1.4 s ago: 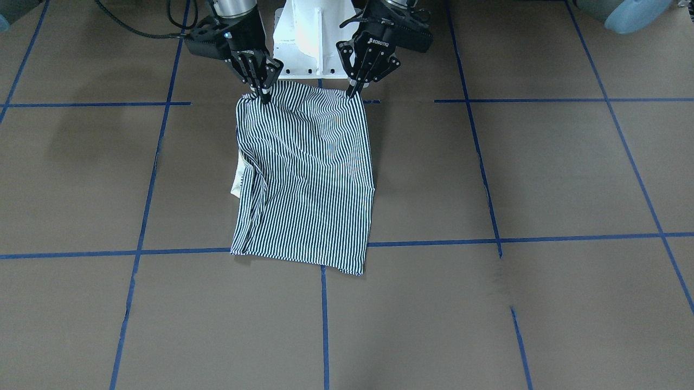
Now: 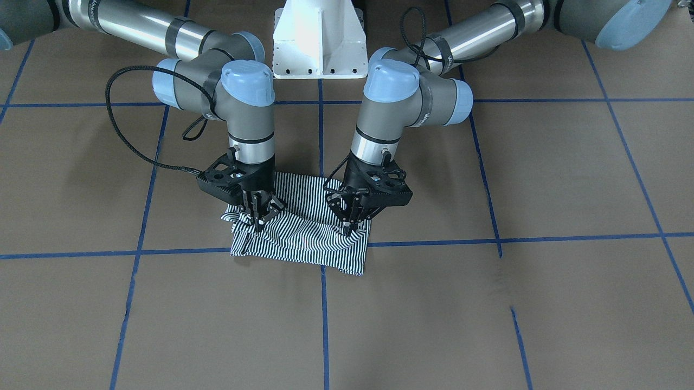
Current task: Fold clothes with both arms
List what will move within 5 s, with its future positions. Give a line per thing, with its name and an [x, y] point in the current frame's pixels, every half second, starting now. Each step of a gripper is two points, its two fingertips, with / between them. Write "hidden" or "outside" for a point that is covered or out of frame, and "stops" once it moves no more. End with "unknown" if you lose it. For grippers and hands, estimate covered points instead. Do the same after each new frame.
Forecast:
robot's left gripper: [348, 232]/[347, 232] [350, 237]/[349, 237] [352, 239]/[351, 239] [356, 241]/[352, 241] [390, 245]/[357, 242] [431, 254]/[390, 246] stops
robot's right gripper: [259, 230]/[258, 229] [260, 236]/[258, 236] [250, 244]/[248, 243] [248, 246]/[245, 245] [279, 242]/[248, 233] [307, 220]/[267, 218] [304, 209]/[265, 210] [298, 211]/[259, 212] [289, 223]/[250, 223] [276, 251]/[235, 250] [251, 285]/[206, 283]

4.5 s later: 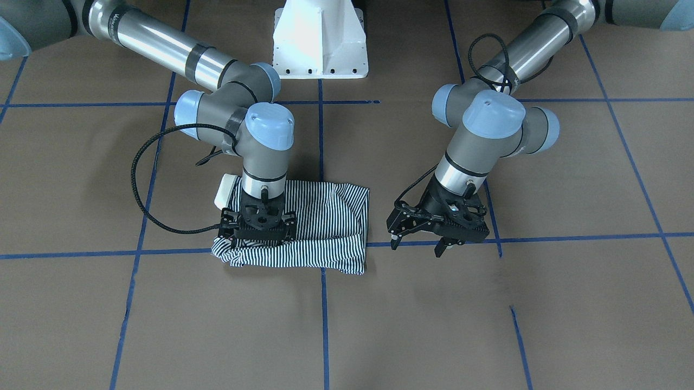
robot's left gripper: [434, 255]/[393, 247] [432, 253]/[391, 246] [415, 246]/[376, 241] [369, 229]/[330, 228] [358, 240]/[319, 240] [376, 260]/[337, 264] [397, 289]/[357, 296] [392, 280]/[349, 282] [458, 233]/[410, 226] [617, 195]/[560, 182] outside/[665, 163]
robot's right gripper: [277, 249]/[236, 248] [252, 284]/[207, 282] [247, 292]/[197, 292] [243, 284]/[192, 285] [238, 281]/[188, 282] [234, 281]/[184, 282] [232, 281]/[182, 282] [230, 277]/[181, 280] [155, 254]/[101, 261] outside outside

